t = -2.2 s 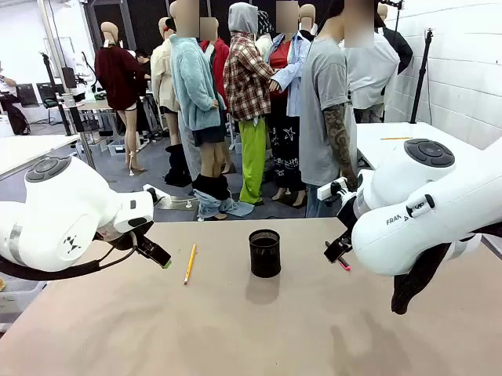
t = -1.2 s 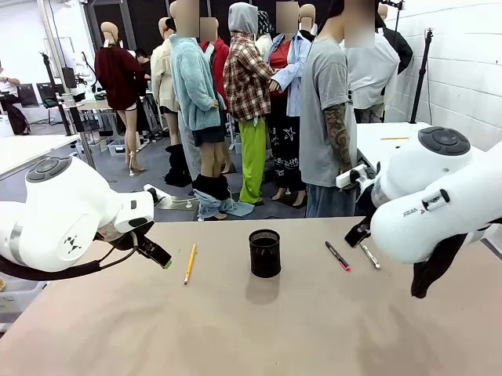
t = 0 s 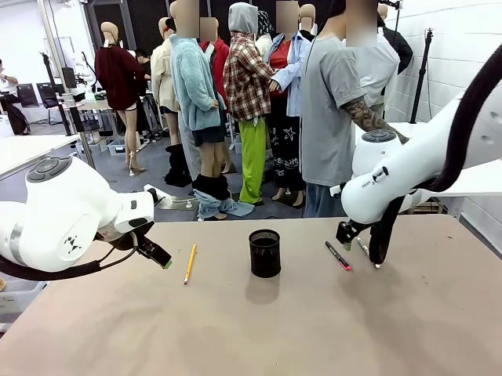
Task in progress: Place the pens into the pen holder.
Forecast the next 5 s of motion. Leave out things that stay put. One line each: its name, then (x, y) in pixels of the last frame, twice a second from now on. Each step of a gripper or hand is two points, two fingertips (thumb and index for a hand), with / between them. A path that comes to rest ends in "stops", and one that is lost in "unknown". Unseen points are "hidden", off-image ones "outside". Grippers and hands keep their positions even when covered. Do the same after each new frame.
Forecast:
white pen: (369, 253) (369, 253) (369, 253) (369, 253) (369, 253) (368, 251) (364, 243) (346, 222) (328, 200) (299, 187) (271, 195)
hand (tattooed) on the left: outside outside (384, 110)/(385, 118) (392, 120)/(395, 128) (397, 129)/(401, 137) (390, 124)/(392, 133) (380, 114)/(384, 122) outside outside outside outside
robot's right gripper: (373, 237)/(347, 248) (374, 239)/(347, 247) (378, 235)/(351, 243) (380, 240)/(353, 248) (381, 245)/(354, 253) (372, 249)/(359, 252) (370, 251)/(367, 252) (356, 230)/(353, 231) (332, 200)/(329, 201) (295, 180)/(293, 180) (265, 191)/(264, 191)

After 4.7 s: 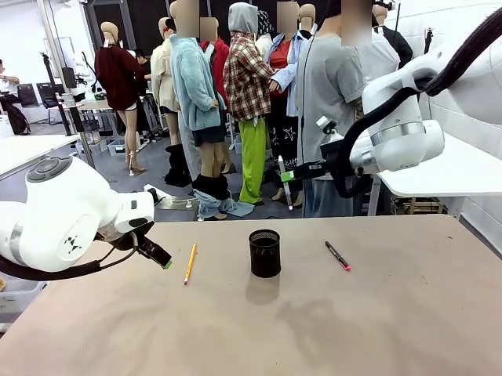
white pen: (285, 183) (261, 204) (260, 214) (259, 225) (260, 247) stops
yellow pencil: hidden hidden hidden hidden hidden (309, 133) (269, 131) (249, 134) (245, 136) (245, 138) (244, 146)
blue pen: hidden hidden hidden hidden (319, 139) (313, 140) (269, 137) (247, 139) (243, 141) (244, 144) (244, 156)
dark pen with white end: hidden hidden hidden hidden (315, 134) (309, 139) (268, 137) (248, 139) (243, 141) (244, 144) (244, 155)
hand (tattooed) on the left: outside outside outside (333, 118)/(340, 127) (315, 126)/(318, 139) (306, 129)/(316, 139) (264, 129)/(271, 139) (244, 132)/(252, 142) (243, 131)/(254, 140) (251, 124)/(257, 131) (253, 132)/(253, 140)
hand on the right: outside outside outside outside (315, 135)/(302, 139) (302, 134)/(291, 139) (261, 132)/(251, 139) (242, 134)/(231, 142) (241, 136)/(230, 144) (250, 138)/(241, 146) (259, 144)/(252, 155)
robot's right gripper: (282, 179)/(281, 179) (258, 199)/(257, 199) (256, 212)/(255, 212) (255, 220)/(255, 220) (257, 225)/(256, 227) (266, 213)/(263, 216) (315, 194)/(307, 199) (348, 227)/(337, 233) (343, 230)/(326, 238) (346, 244)/(327, 252) (345, 249)/(325, 258)

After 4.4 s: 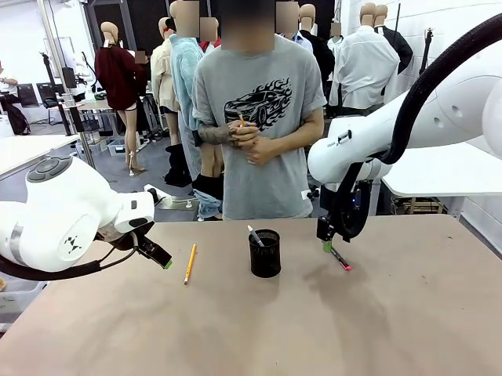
black pen with pink cap: (338, 255) (338, 255) (338, 255) (338, 255) (336, 257) (344, 247) (342, 233) (326, 216) (308, 200) (299, 193) (292, 194)
yellow pencil: (246, 136) (244, 144) (242, 153) (248, 168) (267, 229) (272, 233) (275, 236) stops
blue pen: (244, 142) (244, 153) (244, 165) (252, 182) (266, 240) (267, 247) (267, 251) stops
dark pen with white end: (244, 142) (244, 153) (244, 164) (251, 180) (267, 238) (270, 243) stops
hand (tattooed) on the left: (251, 123)/(258, 129) (253, 130)/(254, 138) (254, 138)/(250, 148) (264, 151)/(254, 161) (289, 211)/(277, 215) (263, 188)/(255, 199) (239, 189)/(232, 202) (222, 217)/(211, 226) (218, 220)/(210, 229) (217, 221)/(210, 230) (222, 221)/(216, 230)
hand on the right: (248, 137)/(238, 144) (257, 143)/(250, 153) (266, 148)/(261, 161) (274, 153)/(270, 168) (275, 157)/(272, 173) (270, 163)/(268, 178) (280, 182)/(281, 196) (303, 215)/(310, 224) (298, 217)/(304, 226) (298, 218)/(303, 227) (305, 217)/(310, 227)
robot's right gripper: (346, 241)/(327, 250) (346, 248)/(326, 257) (345, 253)/(325, 262) (340, 255)/(330, 259) (337, 257)/(334, 258) (345, 252)/(343, 253) (348, 237)/(345, 238) (324, 216)/(323, 216) (305, 197)/(305, 198) (301, 195)/(302, 195) (290, 196)/(292, 196)

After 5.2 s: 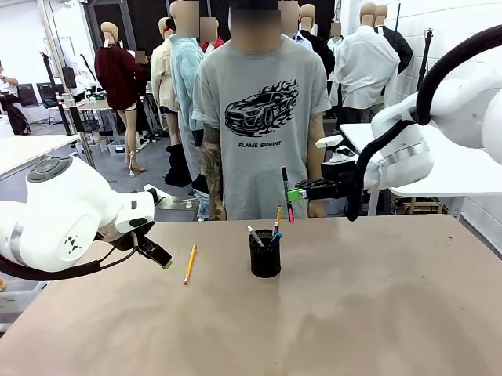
black pen with pink cap: (288, 195) (278, 201) (268, 207) (260, 211) (259, 211) (264, 206) (260, 208) (255, 224) (256, 230) (256, 234) (258, 241)
hand (tattooed) on the left: (225, 222)/(219, 231) (230, 221)/(224, 231) stops
robot's right gripper: (285, 196)/(287, 197) (276, 199)/(279, 200) (263, 206)/(265, 207) (257, 210)/(258, 211) (257, 211)/(258, 212) (263, 206)/(263, 208) (259, 208)/(259, 210) (252, 222)/(252, 225) (253, 226)/(253, 229) stops

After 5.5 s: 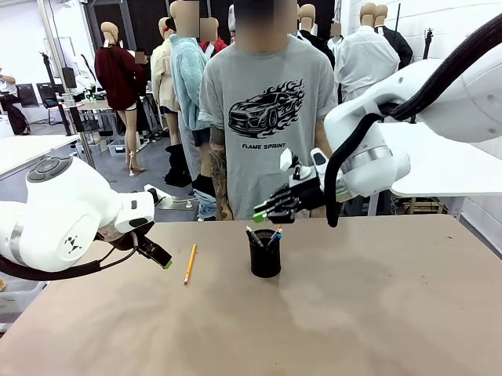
robot's left gripper: (168, 265)/(145, 250) (168, 265)/(145, 250) (168, 265)/(145, 250) (168, 265)/(145, 250) (168, 265)/(145, 250) (168, 265)/(145, 250) (169, 256)/(143, 243) (193, 262)/(165, 255) (199, 263)/(170, 257) (204, 260)/(176, 256) (206, 262)/(178, 259)
robot's right gripper: (255, 212)/(254, 219) (287, 172)/(286, 178) (340, 175)/(337, 181) (389, 178)/(376, 184) (418, 186)/(395, 192) (425, 197)/(401, 203) stops

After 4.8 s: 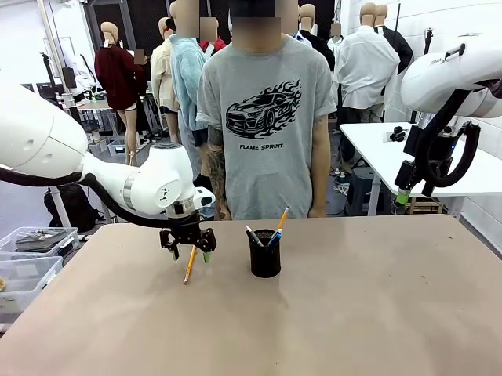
yellow pencil: (190, 263) (190, 263) (190, 263) (190, 263) (197, 247) (216, 223) (216, 214) (223, 200) (238, 183) (260, 182) (266, 194)
robot's left gripper: (206, 261)/(178, 258) (204, 263)/(180, 261) (198, 263)/(187, 262) (192, 264)/(189, 264) (181, 255)/(179, 255) (215, 224)/(213, 223) (214, 215)/(213, 214) (222, 204)/(221, 204) (238, 186)/(238, 186) (260, 184)/(260, 183) (270, 196)/(270, 196)

